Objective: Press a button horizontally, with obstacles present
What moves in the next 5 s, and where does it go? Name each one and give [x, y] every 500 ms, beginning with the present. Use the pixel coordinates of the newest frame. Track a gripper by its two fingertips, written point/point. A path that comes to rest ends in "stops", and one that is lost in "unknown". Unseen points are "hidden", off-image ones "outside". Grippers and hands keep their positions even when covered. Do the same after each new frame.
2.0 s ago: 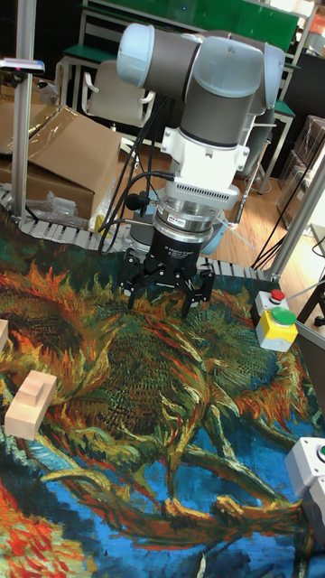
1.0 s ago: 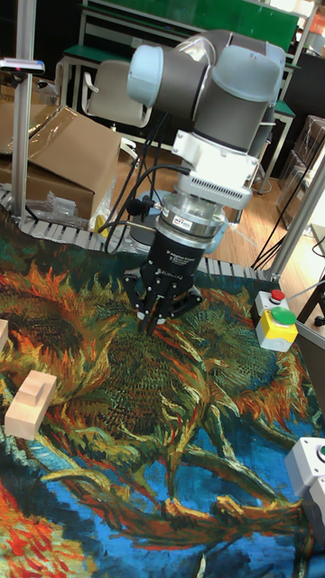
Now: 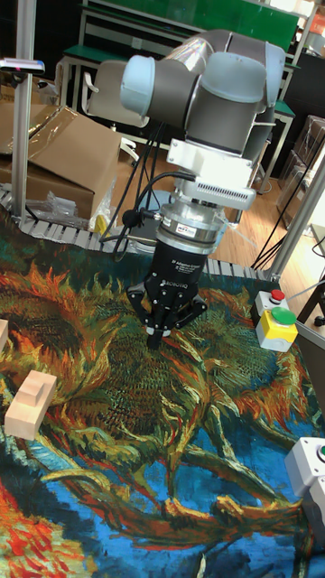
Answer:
black two-finger gripper: [151, 348]/[155, 349] [154, 345]/[158, 346] [156, 341]/[161, 342] [159, 338]/[164, 339] [127, 331]/[137, 332] [122, 334]/[135, 335] [122, 335]/[130, 336] [113, 334]/[117, 335] [97, 333]/[102, 333] [67, 336]/[72, 336] [38, 339]/[42, 340]

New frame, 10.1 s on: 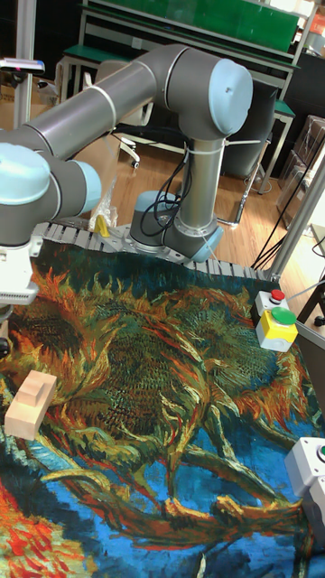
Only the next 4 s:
black two-finger gripper: outside outside outside outside outside [54, 358]/[58, 358] [85, 366]/[90, 367] [109, 376]/[114, 377] [110, 379]/[115, 380]

